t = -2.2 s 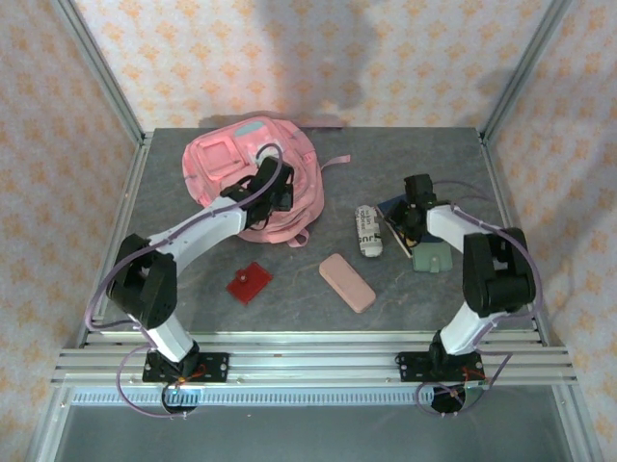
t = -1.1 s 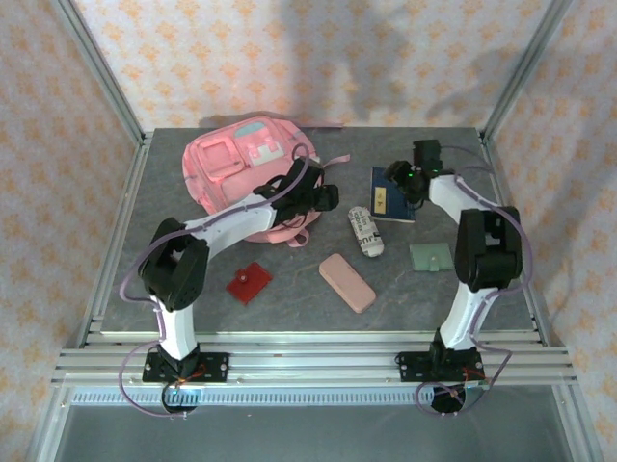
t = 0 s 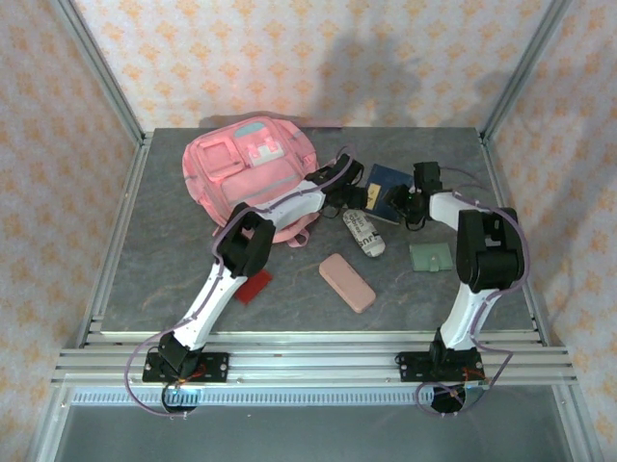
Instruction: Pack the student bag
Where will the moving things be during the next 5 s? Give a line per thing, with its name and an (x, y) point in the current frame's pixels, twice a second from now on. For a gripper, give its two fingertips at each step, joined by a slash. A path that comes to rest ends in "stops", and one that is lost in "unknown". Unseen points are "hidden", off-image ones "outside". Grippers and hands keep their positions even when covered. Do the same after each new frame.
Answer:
dark blue book: (388, 193) (391, 196) (389, 195) (385, 193) (382, 190) (376, 183) (382, 184) (387, 169) (379, 151) (335, 172) (313, 179)
robot's left gripper: (345, 199)/(361, 200) (347, 199)/(360, 200) (349, 198)/(363, 200) (354, 197)/(357, 198) (352, 195)/(353, 196) (350, 194)/(351, 194) (355, 196)/(357, 196) (344, 199)/(359, 200) (292, 153)/(309, 146) (299, 168)/(311, 166) (302, 171)/(302, 171)
robot's right gripper: (388, 201)/(400, 211) (397, 206)/(409, 217) (398, 208)/(407, 217) (387, 208)/(393, 214) (386, 201)/(391, 208) (385, 189)/(389, 197) (369, 199)/(371, 203) (380, 197)/(381, 199) (364, 176)/(365, 177) (326, 211)/(327, 211) (326, 216)/(328, 215)

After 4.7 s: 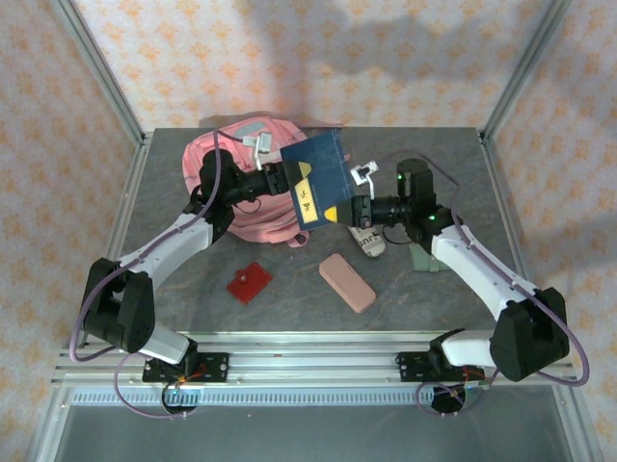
dark blue book: (317, 180) (309, 178) (309, 175) (332, 171) (362, 171) (357, 176) (341, 183) (326, 191) (313, 197) hidden hidden
robot's left gripper: (302, 168)/(309, 167) (295, 172)/(296, 172) (291, 167)/(291, 167) (274, 170)/(285, 162) (258, 186)/(282, 192) (257, 191)/(276, 201) (270, 201)/(270, 201) (265, 169)/(265, 169) (257, 148)/(257, 148) stops
robot's right gripper: (326, 215)/(327, 214) (325, 207)/(330, 207) (318, 197)/(320, 198) (344, 188)/(345, 189) (365, 194)/(366, 194) (364, 195)/(365, 196) (363, 202)/(364, 203) (358, 212)/(359, 213) (311, 205)/(312, 206) (272, 179)/(272, 181) (262, 191)/(268, 198)

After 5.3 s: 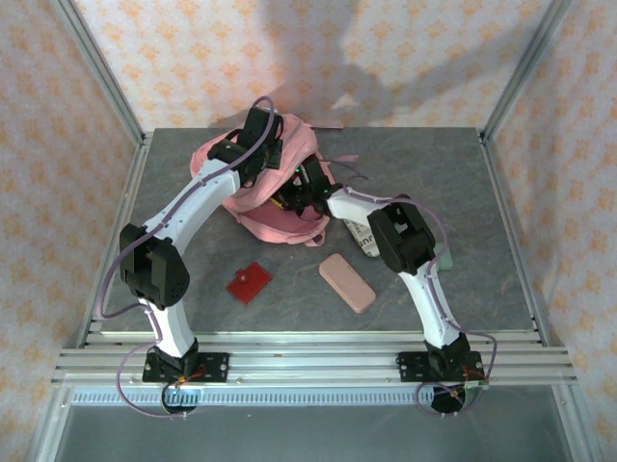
pink backpack: (264, 179) (263, 176) (263, 180) (258, 181) (256, 183) (254, 186) (252, 187) (253, 186) (258, 183) stops
robot's left gripper: (261, 146)/(261, 146) (261, 150)/(261, 150) (256, 164)/(256, 164) (252, 182)/(252, 182) (281, 171)/(287, 170) (234, 209)/(256, 199) (217, 236)/(235, 221) (234, 218)/(234, 218) (238, 208)/(239, 207) stops
robot's right gripper: (269, 197)/(271, 199) (262, 194)/(266, 198) (304, 212)/(311, 215) (314, 218)/(319, 220) (328, 192)/(335, 196) (328, 206)/(339, 209) (305, 222)/(316, 224) (290, 247)/(299, 247) (264, 245)/(278, 242) (267, 236)/(280, 234) (271, 226)/(271, 226)

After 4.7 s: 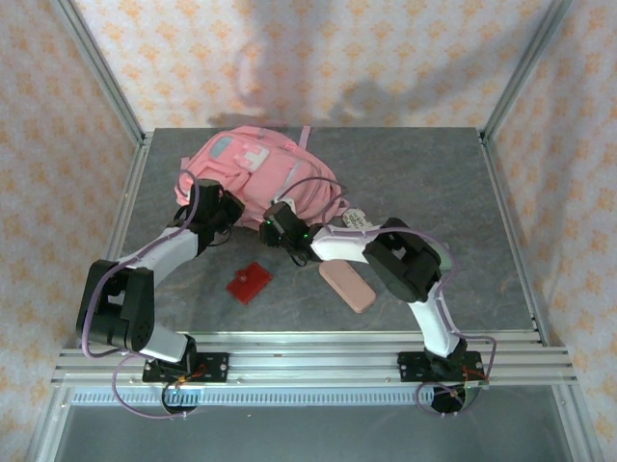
pink backpack: (259, 181) (257, 181) (257, 180) (259, 180) (259, 180) (259, 180) (259, 179) (268, 177) (277, 180) stops
robot's left gripper: (240, 205)/(240, 205) (239, 205)/(239, 205) (236, 208)/(237, 207) (230, 189)/(235, 186) (230, 230)/(245, 219) (250, 230)/(260, 221) (255, 226)/(255, 226) (250, 213)/(250, 213) (218, 206)/(231, 198) (237, 242)/(252, 230) (251, 232)/(251, 232)
robot's right gripper: (265, 230)/(278, 229) (275, 229)/(275, 229) (303, 233)/(303, 233) (290, 236)/(290, 236) (273, 246)/(273, 246) (272, 247)/(272, 247) (292, 244)/(292, 244) (299, 240)/(299, 240) (263, 250)/(263, 250) stops

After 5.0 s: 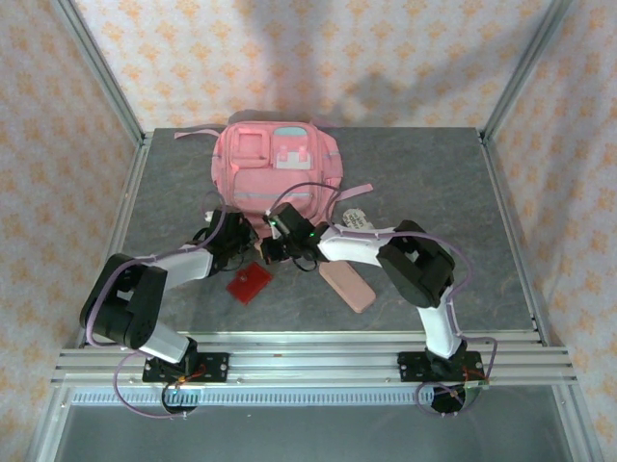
robot's left gripper: (251, 232)/(251, 232) (242, 227)/(243, 227) (235, 212)/(235, 212) (216, 194)/(231, 185) (250, 234)/(266, 223) (257, 225)/(257, 225) (236, 220)/(236, 220) (210, 211)/(226, 199) (258, 233)/(273, 223) (262, 225)/(262, 225) (268, 225)/(268, 225)
robot's right gripper: (265, 252)/(265, 252) (305, 238)/(305, 238) (300, 244)/(300, 244) (277, 239)/(277, 239) (276, 239)/(276, 239) (282, 239)/(282, 239) (312, 230)/(312, 230) (283, 233)/(283, 233) (284, 235)/(284, 235) (311, 223)/(311, 223) (319, 222)/(319, 222)

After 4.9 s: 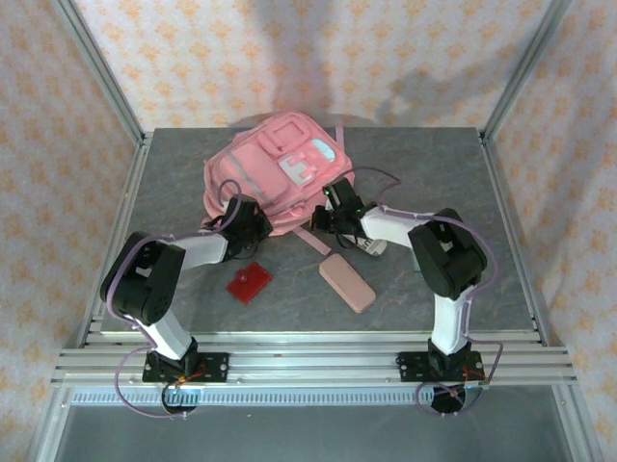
pink backpack: (276, 174) (274, 175) (273, 175) (272, 175) (279, 177) (287, 179) (291, 180) stops
robot's left gripper: (266, 224)/(266, 224) (256, 215)/(256, 215) (245, 216)/(245, 216) (245, 219)/(245, 219) (248, 218)/(248, 218) (248, 210)/(258, 206) (273, 214)/(287, 210) (277, 210)/(286, 208) (280, 208)/(280, 208) stops
robot's right gripper: (316, 222)/(316, 222) (318, 228)/(318, 228) (311, 206)/(327, 210) (336, 177)/(349, 185) (350, 195)/(350, 195) (354, 199)/(363, 204) (342, 195)/(348, 197) (342, 195)/(348, 197) (342, 198)/(348, 200) (342, 200)/(348, 202) (318, 203)/(328, 207)

